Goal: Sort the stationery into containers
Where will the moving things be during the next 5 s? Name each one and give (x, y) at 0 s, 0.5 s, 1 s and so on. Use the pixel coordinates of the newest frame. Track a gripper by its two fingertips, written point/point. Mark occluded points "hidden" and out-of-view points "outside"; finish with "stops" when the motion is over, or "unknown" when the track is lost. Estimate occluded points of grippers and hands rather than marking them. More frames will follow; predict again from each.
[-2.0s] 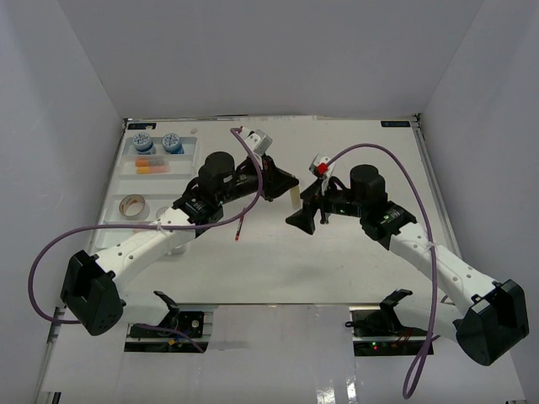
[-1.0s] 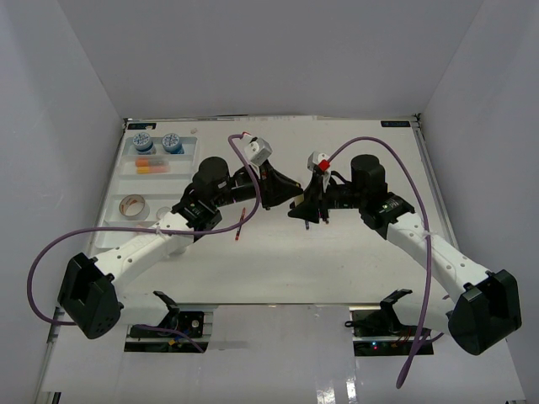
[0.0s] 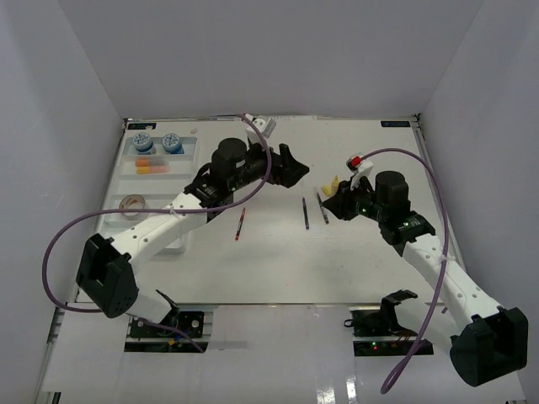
yellow highlighter: (336, 189) (361, 193) (369, 200) (368, 204) (367, 207) (365, 210) (362, 210) (353, 210) (346, 213) stops
yellow highlighter cap: (328, 190) (328, 190) hidden hidden hidden hidden hidden hidden hidden hidden (267, 231)
robot's left gripper: (287, 160)/(308, 168) (303, 172)/(325, 179) (322, 182)/(336, 193) (327, 181)/(340, 193) (326, 185)/(336, 196) (327, 186)/(335, 195) (319, 176)/(328, 185) (273, 206)/(285, 214) (261, 222)/(274, 232) (255, 209)/(281, 211) (251, 231)/(275, 220)
robot's right gripper: (323, 202)/(327, 200) (349, 200)/(354, 199) (355, 205)/(360, 204) (353, 214)/(358, 213) (352, 216)/(357, 215) (352, 217)/(357, 216) (353, 216)/(357, 215) (340, 218)/(344, 216) (333, 222)/(337, 220) stops

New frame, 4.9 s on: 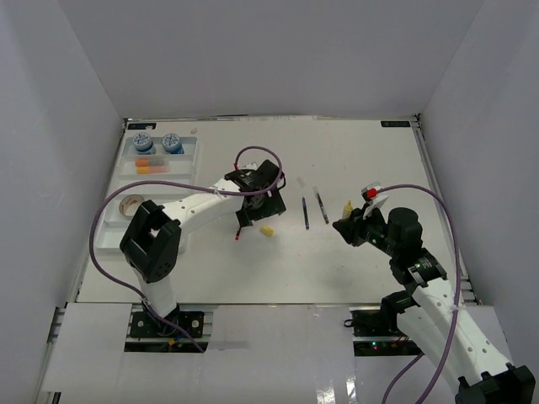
yellow highlighter: (347, 215) (347, 215) (348, 215) (345, 215) (331, 215) (318, 216) (301, 212) (286, 198) (280, 189) (276, 186) (275, 186)
yellow highlighter cap: (267, 231) (267, 231) (267, 231) (267, 231) hidden hidden hidden (270, 161) (270, 163) stops
robot's left gripper: (252, 223)/(277, 213) (256, 230)/(275, 219) (256, 231)/(270, 222) (258, 235)/(270, 226) (262, 233)/(267, 229) (263, 211)/(269, 208) (269, 162)/(276, 161) (269, 165)/(276, 164) stops
robot's right gripper: (334, 222)/(338, 220) (333, 223)/(337, 221) (333, 223)/(337, 220) (334, 223)/(337, 221) (333, 224)/(337, 221) (320, 231)/(323, 228) (287, 227)/(290, 224) (275, 212)/(278, 209) (266, 206)/(269, 204) stops

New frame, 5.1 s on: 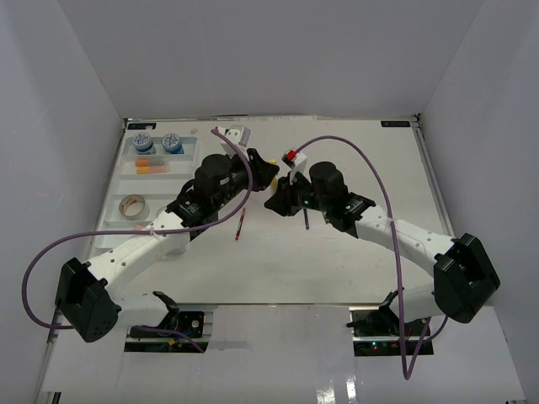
yellow highlighter: (275, 186) (276, 186) (276, 185) (277, 185) (278, 183) (279, 182) (281, 177) (290, 173) stops
yellow highlighter cap: (273, 165) (274, 166) (274, 165) (274, 166) (276, 167) (276, 167) (279, 164) (288, 160) (288, 163) stops
robot's left gripper: (272, 166)/(278, 167) (274, 167)/(280, 169) (273, 166)/(279, 167) (272, 166)/(279, 168) (274, 167)/(280, 169) (275, 169)/(282, 171) (261, 170)/(286, 174) (253, 164)/(275, 173) (260, 149)/(273, 161) (270, 144)/(280, 159) (287, 154)/(295, 165)
robot's right gripper: (265, 204)/(268, 201) (267, 204)/(270, 201) (267, 202)/(270, 200) (267, 201)/(270, 198) (268, 200)/(272, 197) (269, 199)/(272, 197) (269, 194)/(273, 191) (278, 190)/(281, 187) (280, 196)/(281, 192) stops

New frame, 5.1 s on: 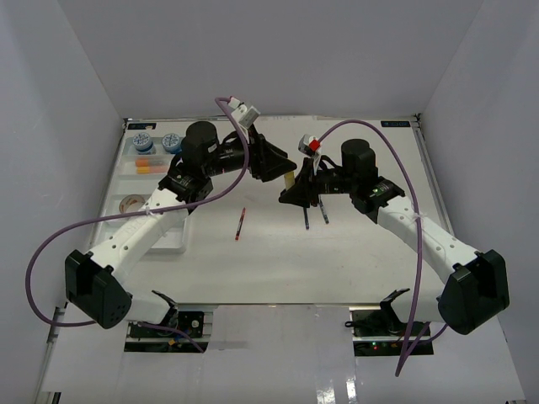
robot's left gripper: (288, 155)/(297, 165) (295, 160)/(298, 164) (296, 162)/(299, 166) (294, 164)/(296, 168) (292, 164)/(294, 168) (291, 168)/(293, 172) (290, 166)/(292, 170) (289, 171)/(291, 175) stops

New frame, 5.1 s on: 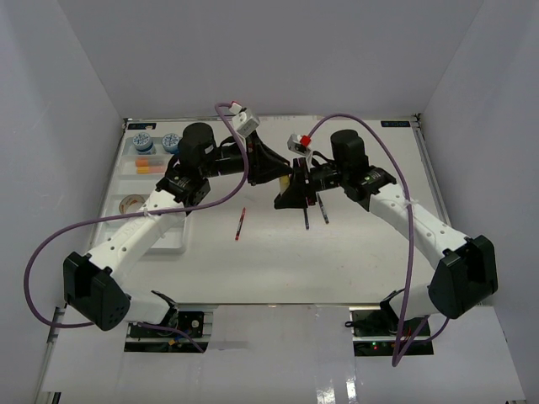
yellow highlighter: (285, 182) (287, 187) (287, 193) (284, 207) (270, 198) (201, 175) (167, 167) (166, 163) (164, 170) (168, 172) hidden
yellow highlighter cap: hidden hidden hidden (284, 193) (268, 185) (192, 166) (155, 161) (154, 158) (152, 169) (157, 173) hidden
robot's left gripper: (291, 170)/(293, 174) (293, 175)/(294, 178) (294, 182)/(295, 186) (294, 187)/(295, 191) (271, 174)/(274, 176) (173, 150)/(176, 148) (152, 158)/(154, 155) (152, 153)/(154, 150) (143, 165)/(154, 149) (138, 154)/(155, 138) (200, 175)/(223, 170)
robot's right gripper: (274, 202)/(273, 199) (276, 209)/(276, 206) (278, 208)/(278, 203) (280, 209)/(280, 193) (288, 227)/(293, 206) (295, 228)/(303, 206) (296, 233)/(304, 212) (295, 234)/(303, 214) (296, 230)/(307, 211) (302, 223)/(321, 210) (297, 228)/(319, 220)

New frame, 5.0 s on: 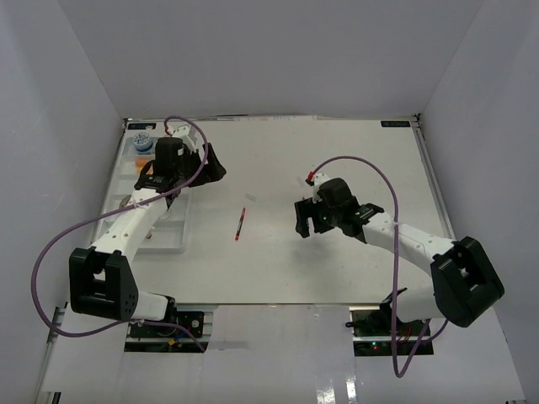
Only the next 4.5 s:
purple pen: (306, 213) (306, 213) (306, 213) (295, 199) (287, 195) (286, 196) (285, 195) (289, 194) (292, 196) (293, 198)
robot's left gripper: (200, 175)/(223, 170) (201, 183)/(225, 178) (203, 183)/(226, 179) (225, 178)/(245, 176) (264, 182)/(279, 182) (280, 185)/(289, 184) (286, 183)/(287, 183) (291, 183)/(292, 183) (295, 187)/(297, 188) (296, 190)/(298, 191)
robot's right gripper: (297, 228)/(319, 220) (298, 216)/(310, 213) (306, 216)/(308, 215) (298, 205)/(299, 205) (285, 199)/(286, 198) (285, 199)/(285, 199) (283, 200)/(286, 197) (278, 213)/(284, 206) stops

